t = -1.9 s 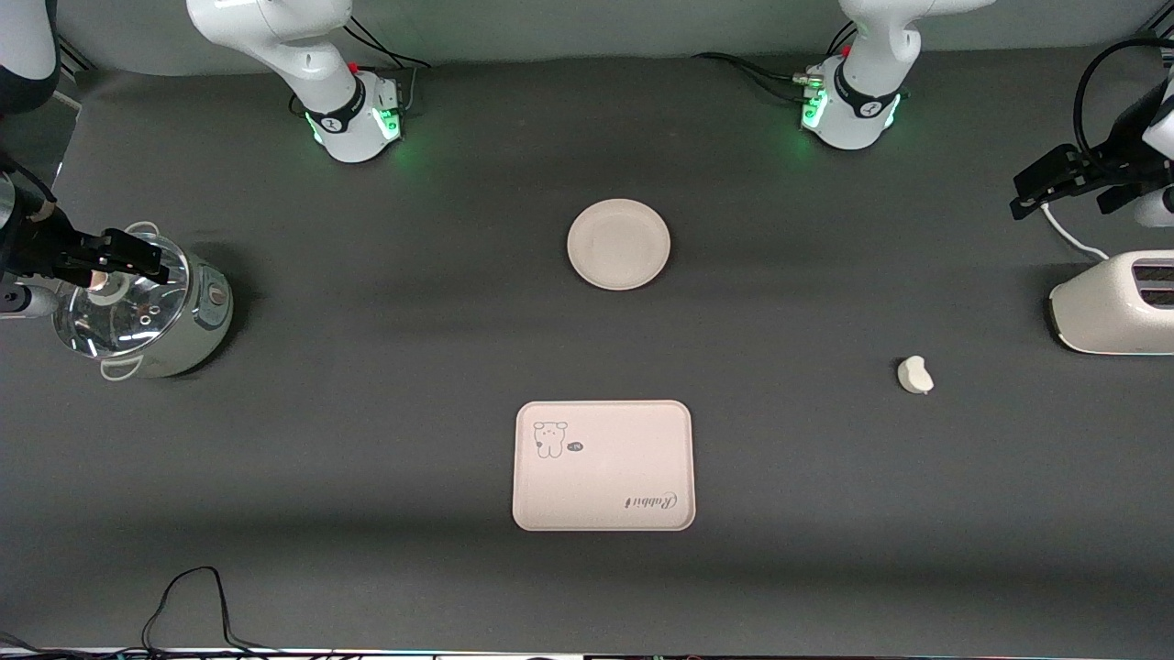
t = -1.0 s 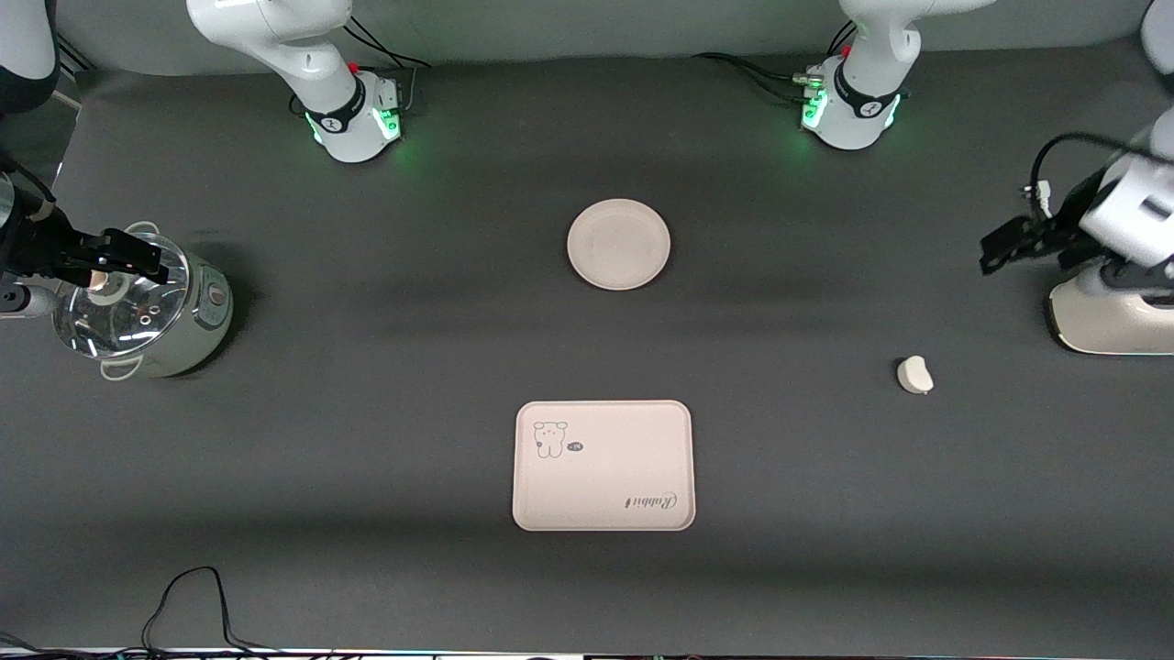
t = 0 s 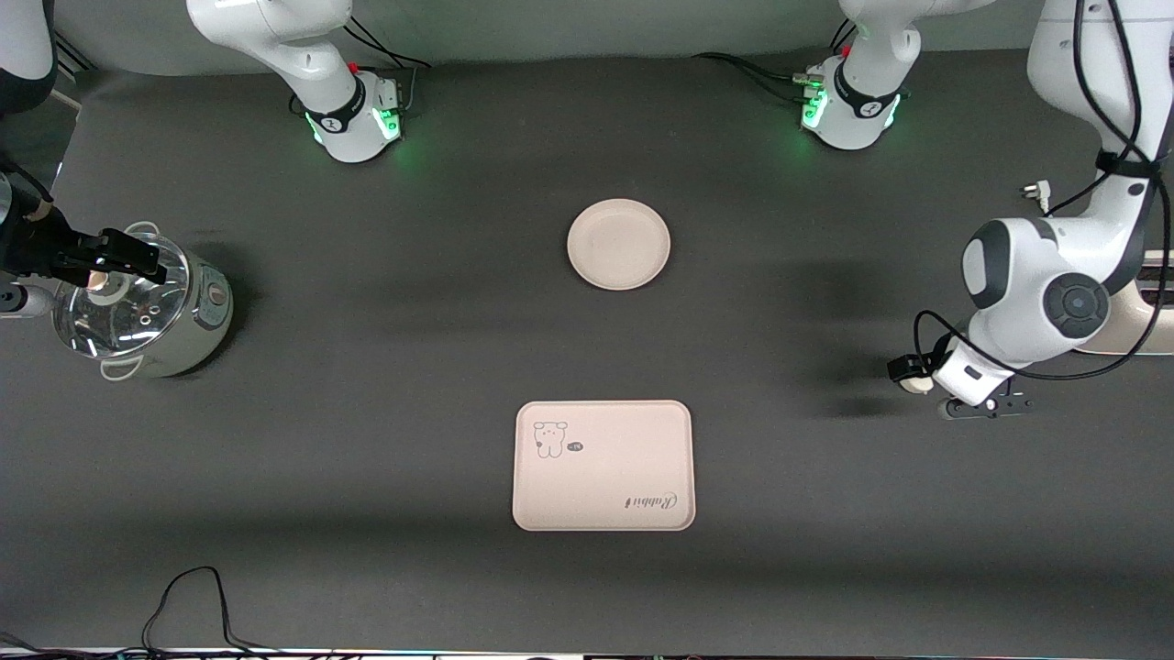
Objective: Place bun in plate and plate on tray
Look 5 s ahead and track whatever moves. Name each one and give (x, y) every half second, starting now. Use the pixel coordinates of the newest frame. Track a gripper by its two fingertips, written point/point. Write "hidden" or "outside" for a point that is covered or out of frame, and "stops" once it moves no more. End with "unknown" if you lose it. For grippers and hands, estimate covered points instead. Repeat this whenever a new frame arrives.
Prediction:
robot's left gripper: (896, 376)/(946, 372) (891, 374)/(938, 370) (897, 374)/(914, 372) (916, 369)/(922, 369) (749, 295)/(755, 295) (635, 237)/(640, 238) (620, 232)/(624, 232) (596, 231)/(601, 231) (586, 240)/(618, 242) (583, 244)/(628, 247) (587, 248)/(632, 250)
robot's right gripper: (90, 280)/(161, 278) (90, 279)/(160, 278) (84, 279)/(154, 278) (84, 279)/(154, 278) (84, 279)/(154, 278) (83, 279)/(154, 278) (84, 279)/(154, 278) (91, 279)/(160, 278) (98, 279)/(165, 277) (109, 280)/(174, 279) (120, 278)/(185, 275)

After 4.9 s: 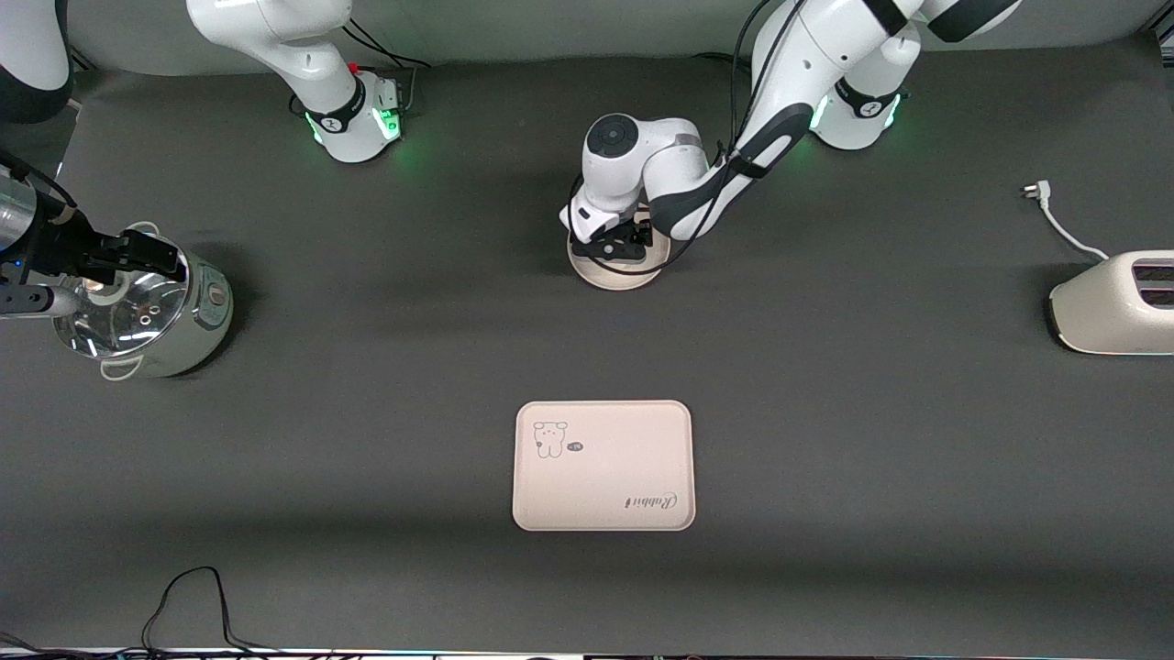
robot's left gripper: (587, 248)/(632, 250) (585, 252)/(630, 254) (656, 292)/(710, 298) (878, 295)/(946, 302) (996, 259)/(1073, 261) (986, 257)/(1062, 254) (987, 257)/(1064, 254) (976, 258)/(1052, 257) stops
robot's right gripper: (116, 278)/(181, 275) (163, 276)/(225, 268) (210, 274)/(270, 267) (362, 241)/(418, 236) (501, 188)/(558, 184) (518, 218)/(569, 216) (547, 242)/(591, 239) (547, 249)/(586, 248) (556, 251)/(577, 251) (565, 252)/(570, 252) (572, 253)/(574, 253)

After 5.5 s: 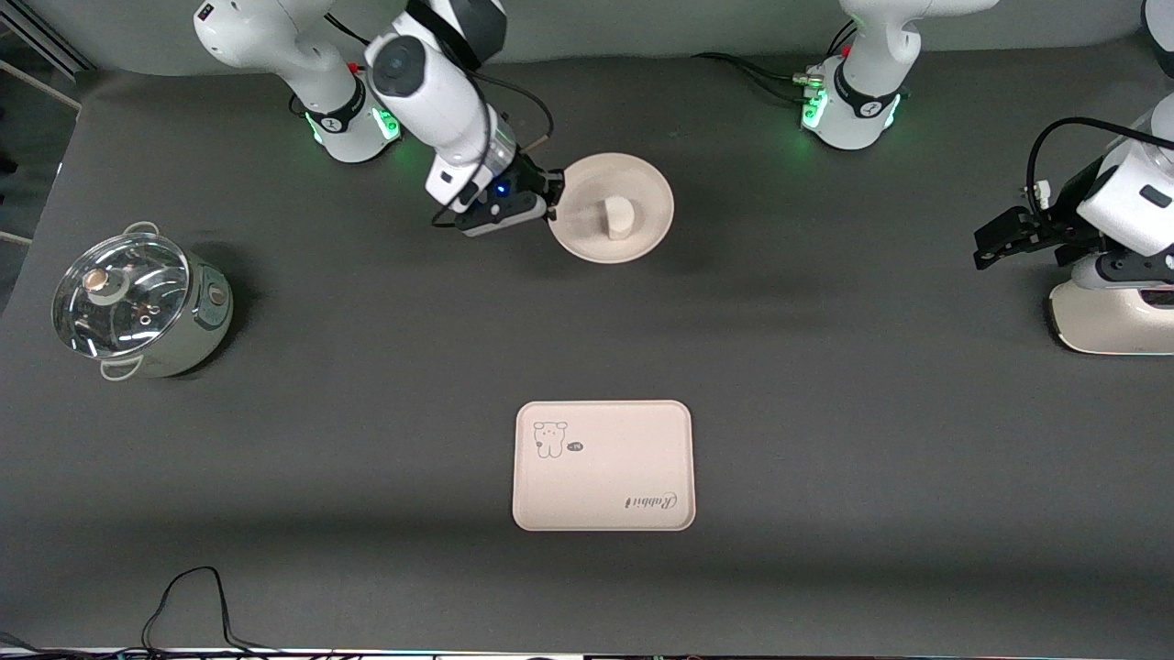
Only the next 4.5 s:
white bun: (618, 216) (606, 279) (611, 378) (616, 477) stops
round beige plate: (611, 207) (600, 272) (605, 368) (611, 466) stops
robot's left gripper: (980, 262)/(1056, 259) (979, 261)/(1054, 258) (974, 260)/(1050, 258) (994, 262)/(1070, 257) (993, 262)/(1068, 257) (990, 259)/(1064, 255) (989, 263)/(1065, 259) (988, 282)/(1062, 278) (980, 290)/(1054, 286) (975, 294)/(1050, 289)
robot's right gripper: (550, 218)/(552, 217) (536, 276)/(538, 275) (535, 431)/(537, 431) (552, 459)/(554, 459) (553, 451)/(556, 452) (528, 449)/(565, 453) (382, 410)/(440, 415) (131, 307)/(200, 301) (93, 307)/(162, 303) (85, 308)/(154, 306)

